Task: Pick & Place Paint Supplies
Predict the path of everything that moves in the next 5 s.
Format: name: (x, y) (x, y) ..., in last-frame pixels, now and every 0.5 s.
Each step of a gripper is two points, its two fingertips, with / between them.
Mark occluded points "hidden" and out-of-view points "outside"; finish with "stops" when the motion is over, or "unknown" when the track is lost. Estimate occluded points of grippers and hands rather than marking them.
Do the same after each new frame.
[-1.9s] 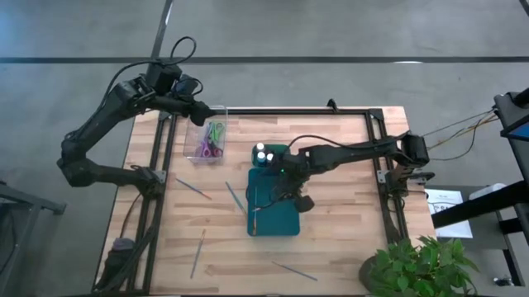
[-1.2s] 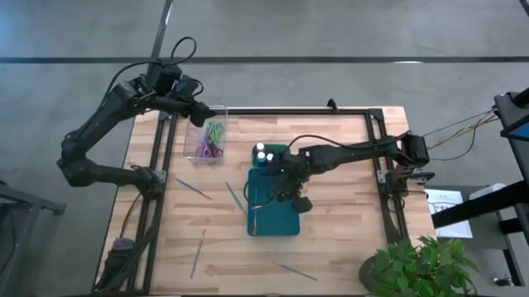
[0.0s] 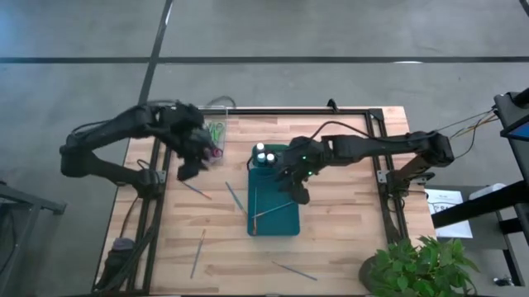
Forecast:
blue paintbrush: (193, 189) hidden hidden hidden hidden hidden (215, 196) (221, 200) (214, 215) hidden hidden
robot's left gripper: (209, 159)/(208, 168) (204, 192)/(201, 203) (209, 193)/(207, 204) (211, 195)/(208, 204) (211, 196)/(211, 197) (220, 193)/(220, 193) (235, 193)/(235, 193) (244, 192)/(244, 192) (247, 191)/(247, 191) (228, 198)/(226, 205) (215, 218)/(209, 228)
robot's right gripper: (277, 191)/(276, 182) (280, 194)/(280, 184) (286, 184)/(287, 174) (289, 180)/(290, 169) stops

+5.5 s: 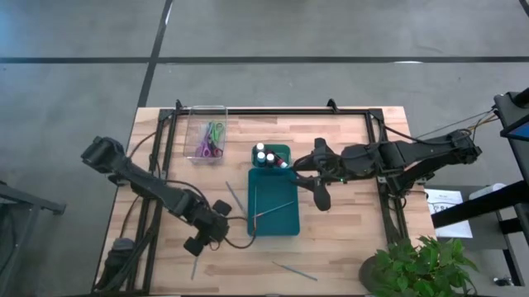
blue paintbrush: hidden hidden hidden hidden hidden hidden hidden hidden (243, 212) (260, 210) (273, 208)
robot's left gripper: (221, 232)/(214, 241) (221, 241)/(216, 248) (220, 239)/(216, 246) (222, 238)/(218, 245) (219, 242)/(218, 243) (219, 241)/(219, 241) (220, 238)/(220, 238) (225, 230)/(225, 230) (242, 208)/(242, 208) (260, 198)/(260, 198) (280, 209)/(280, 209)
robot's right gripper: (289, 181)/(289, 170) (289, 183)/(290, 172) (290, 185)/(291, 174) (290, 184)/(291, 174) (290, 184)/(291, 174) (290, 184)/(291, 173) (290, 184)/(291, 173) (290, 183)/(291, 173) (289, 181)/(290, 170) (291, 181)/(292, 169) (302, 167)/(303, 155)

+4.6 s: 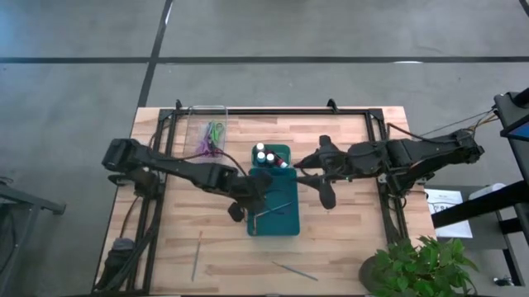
blue paintbrush: (265, 210) (274, 208) (274, 208) (275, 207) (279, 201) (283, 195) stops
robot's left gripper: (264, 199)/(264, 199) (281, 210)/(281, 210) (282, 211)/(282, 211) (282, 211)/(281, 212) (283, 209)/(280, 213) (270, 188)/(267, 192) (233, 177)/(232, 182) (223, 170)/(223, 176) (205, 161)/(205, 167) (188, 156)/(190, 161) (181, 153)/(183, 158)
robot's right gripper: (293, 179)/(293, 168) (302, 165)/(304, 154) (300, 166)/(302, 155) (300, 166)/(302, 155) (300, 166)/(302, 155) (302, 170)/(303, 159) (289, 198)/(289, 187) (284, 235)/(284, 227) (286, 267)/(288, 258) (286, 275)/(289, 265) (274, 281)/(275, 270)

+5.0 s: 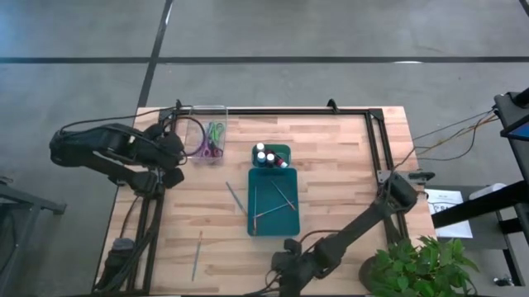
robot's right gripper: (274, 281)/(275, 270) (273, 270)/(276, 260) (278, 269)/(280, 262) (279, 266)/(281, 262) (280, 267)/(281, 263) (282, 270)/(283, 266) (284, 269)/(286, 265) (285, 271)/(286, 268) (285, 269)/(286, 269) (283, 269)/(283, 269) (273, 268)/(273, 267)

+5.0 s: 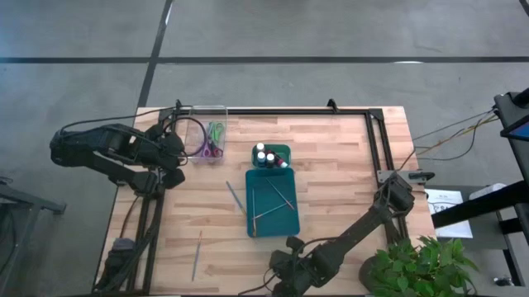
robot's left gripper: (182, 154)/(184, 159) (182, 154)/(184, 159) (182, 154)/(184, 159) (182, 155)/(184, 159) (182, 155)/(184, 159) (182, 155)/(185, 159) (183, 156)/(185, 161) (181, 186)/(184, 189) (195, 216)/(199, 217) (197, 228)/(202, 228) (198, 230)/(207, 231)
robot's right gripper: (273, 268)/(273, 267) (255, 236)/(255, 236) (259, 210)/(259, 210) (260, 207)/(260, 206) (259, 207)/(259, 207) (255, 204)/(255, 203) (257, 207)/(262, 198) (260, 179)/(267, 171) (279, 158)/(287, 148) (296, 155)/(301, 144) (299, 158)/(304, 147)

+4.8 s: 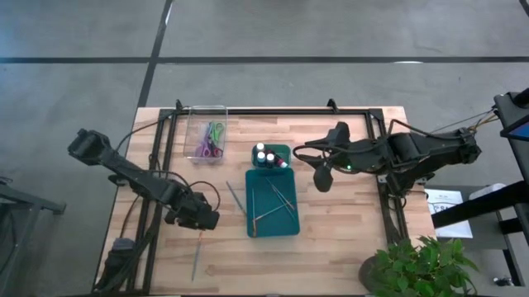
blue paintbrush: (197, 256) (197, 256) (197, 256) (197, 256) (197, 256) (198, 256) (199, 258) (204, 256) (211, 254) (217, 251) (224, 247)
robot's left gripper: (196, 228)/(204, 229) (200, 232)/(206, 233) (199, 233)/(205, 234) (197, 232)/(203, 233) (199, 234)/(205, 234) (201, 237)/(207, 238) (201, 236)/(202, 236) (202, 234)/(203, 234) (211, 230)/(211, 230) (219, 231)/(219, 231) (225, 226)/(225, 226)
robot's right gripper: (299, 156)/(305, 145) (299, 159)/(304, 148) (299, 158)/(305, 148) (299, 159)/(304, 148) (299, 159)/(304, 148) (299, 159)/(304, 148) (299, 160)/(304, 149) (299, 160)/(304, 150) (299, 162)/(304, 151) (299, 162)/(304, 151) (298, 171)/(303, 160)

